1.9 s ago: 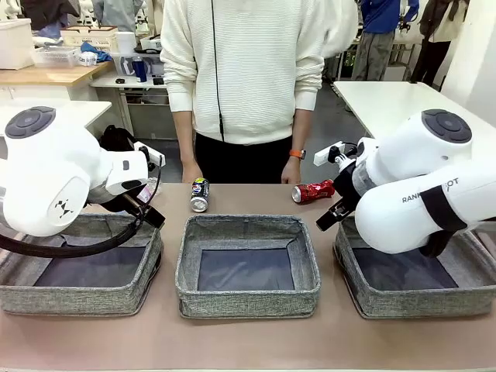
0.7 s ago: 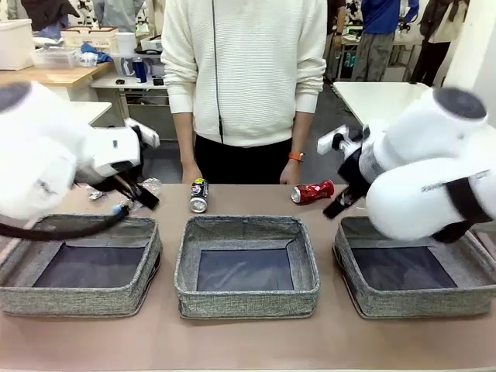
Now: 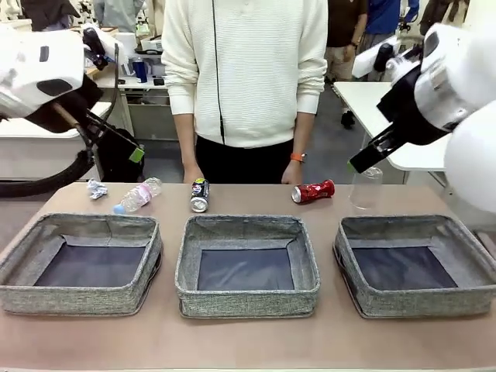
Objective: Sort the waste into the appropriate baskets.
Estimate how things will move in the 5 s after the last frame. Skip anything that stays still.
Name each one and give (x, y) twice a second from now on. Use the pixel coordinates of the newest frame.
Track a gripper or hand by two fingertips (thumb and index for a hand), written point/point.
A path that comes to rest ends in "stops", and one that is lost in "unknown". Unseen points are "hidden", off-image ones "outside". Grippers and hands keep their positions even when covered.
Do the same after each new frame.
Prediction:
hand on the left: (202, 187)/(196, 195) (202, 187)/(196, 195) (203, 187)/(197, 195) (205, 184)/(199, 194) (210, 168)/(201, 180) (214, 151)/(202, 167) stops
robot's left gripper: (136, 156)/(107, 133) (107, 155)/(96, 159) outside outside outside outside outside (53, 148)/(44, 171) (171, 169)/(140, 168) (158, 168)/(124, 172) (177, 172)/(141, 174)
robot's right gripper: (386, 140)/(352, 164) (368, 158)/(346, 158) (473, 148)/(473, 119) outside outside stops

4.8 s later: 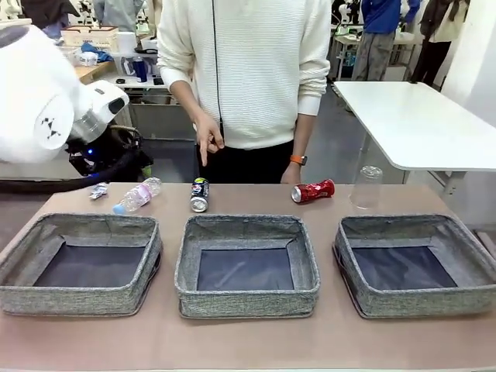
black Pepsi can: (200, 195) (200, 195) (200, 195) (200, 195) (200, 195) (199, 195) (192, 192) (177, 187) (157, 159) (183, 144) (208, 106)
hand on the left: (215, 149)/(205, 165) (215, 149)/(205, 165) (215, 149)/(205, 165) (215, 149)/(205, 165) (216, 149)/(205, 165) (217, 150)/(206, 166) (215, 153)/(208, 168) (211, 158)/(214, 170) (191, 186)/(183, 195) (176, 184)/(170, 193) (184, 185)/(177, 194)
hand on the right: (281, 187)/(288, 195) (281, 187)/(288, 195) (281, 187)/(288, 195) (281, 187)/(288, 195) (281, 187)/(288, 195) (280, 187)/(287, 195) (279, 187)/(286, 195) (277, 187)/(284, 195) (269, 186)/(277, 195) (262, 185)/(269, 193) (268, 185)/(275, 194)
robot's left gripper: (151, 173)/(113, 177) (209, 180)/(177, 183) (215, 189)/(184, 192) (216, 197)/(187, 200) (210, 201)/(192, 202) (202, 200)/(194, 201) (205, 201)/(192, 201) (187, 195)/(173, 196) (172, 163)/(153, 167) (192, 154)/(173, 161) (203, 144)/(183, 150)

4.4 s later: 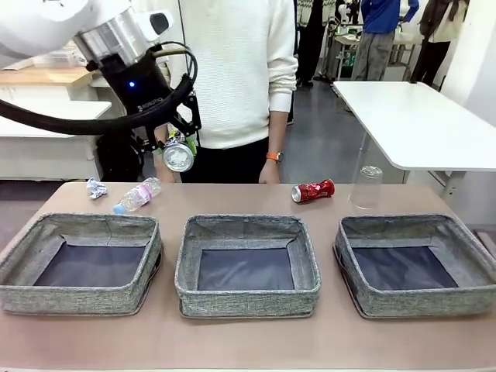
black Pepsi can: (178, 151) (203, 114) (227, 76) (248, 50) (245, 51) (244, 51) (244, 51) (244, 51) (244, 51) (244, 51) (253, 83)
hand on the left: (174, 184)/(168, 193) (182, 185)/(176, 194) (190, 185)/(183, 195) (200, 186)/(193, 195) (201, 186)/(194, 195) (201, 186)/(195, 195) (205, 184)/(198, 191) (228, 160)/(233, 164) (248, 173)/(243, 188) (245, 177)/(237, 192) (244, 177)/(236, 194)
hand on the right: (260, 184)/(268, 193) (267, 185)/(274, 194) (273, 186)/(280, 194) (279, 186)/(286, 195) stops
robot's left gripper: (194, 152)/(175, 159) (195, 154)/(175, 161) (250, 73)/(226, 76) (264, 60)/(241, 60) (262, 61)/(238, 60) (261, 61)/(238, 60) (261, 61)/(238, 60) (261, 61)/(237, 60) (261, 61)/(237, 60) (261, 61)/(237, 60) (266, 84)/(243, 83)

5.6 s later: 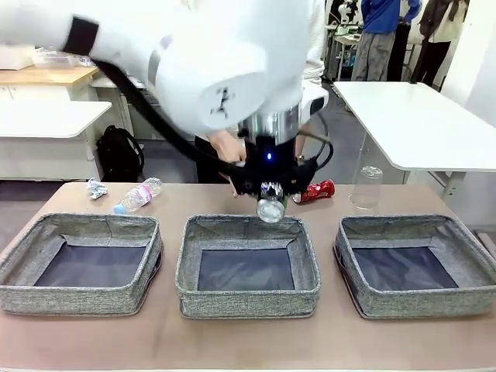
black Pepsi can: (271, 200) (265, 225) (260, 267) stops
hand on the left: (243, 179)/(236, 197) (239, 177)/(231, 190) (236, 177)/(229, 188) (235, 174)/(228, 186) (210, 167)/(213, 171) (191, 177)/(188, 183) (175, 184)/(168, 193) (178, 184)/(171, 193) (187, 185)/(179, 194) (193, 186)/(185, 195) (193, 186)/(185, 195)
hand on the right: (279, 186)/(286, 195) (280, 186)/(287, 195) (280, 186)/(287, 195) (279, 186)/(286, 195) (274, 186)/(281, 195) (264, 187)/(271, 196) (257, 187)/(264, 196) (262, 186)/(269, 195) (268, 187)/(276, 195) (274, 186)/(282, 195) (305, 163)/(319, 171)
robot's left gripper: (284, 204)/(264, 204) (277, 220)/(258, 220) (278, 221)/(245, 219) (284, 213)/(239, 212) (265, 159)/(220, 165) (146, 104)/(128, 142) (5, 127)/(12, 179) outside outside stops

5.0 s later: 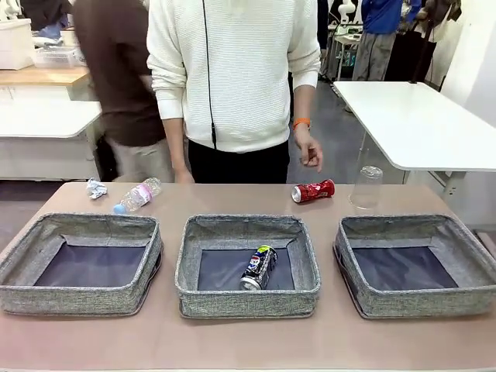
hand on the right: (305, 163)/(319, 171) (313, 156)/(335, 164) (322, 150)/(352, 156) (322, 150)/(353, 157) stops
robot's right gripper: outside outside outside (470, 168)/(475, 159) (421, 148)/(427, 160) (431, 147)/(431, 163) (425, 166)/(426, 183) (413, 171)/(415, 188) (395, 178)/(395, 194) (374, 180)/(374, 193) (363, 183)/(363, 194)

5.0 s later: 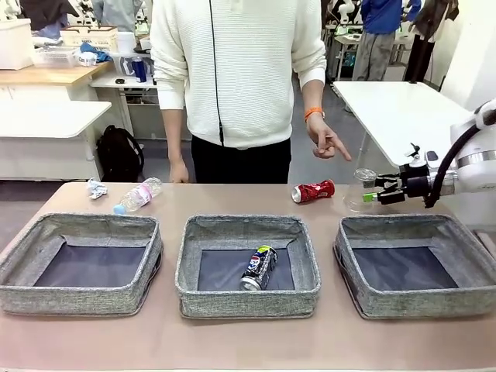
clear plastic cup: (361, 191) (361, 191) (360, 191) (360, 190) (372, 183) (399, 166) (422, 148) (424, 135) (384, 91) (329, 82) (286, 68)
hand on the left: (187, 182)/(181, 191) (186, 182)/(180, 191) (186, 182)/(180, 191) (186, 182)/(180, 191) (188, 182)/(182, 190) (194, 182)/(188, 189) (198, 182)/(191, 188) (183, 183)/(176, 191) (185, 184)/(178, 192) (190, 184)/(183, 194) (196, 185)/(189, 194)
hand on the right: (321, 152)/(350, 160) (321, 153)/(350, 161) (321, 153)/(350, 161) (321, 153)/(351, 161) (321, 153)/(345, 161) (310, 164)/(323, 169) (289, 184)/(297, 188) (284, 184)/(291, 191) (282, 186)/(289, 194) stops
robot's right gripper: (363, 183)/(363, 194) (360, 177)/(360, 188) (356, 180)/(356, 186) (355, 183)/(355, 183) (368, 179)/(368, 180) (408, 150)/(408, 150) (412, 146)/(411, 147) (417, 139)/(416, 139) (379, 86)/(377, 86) (329, 78)/(325, 77) (278, 64)/(274, 63)

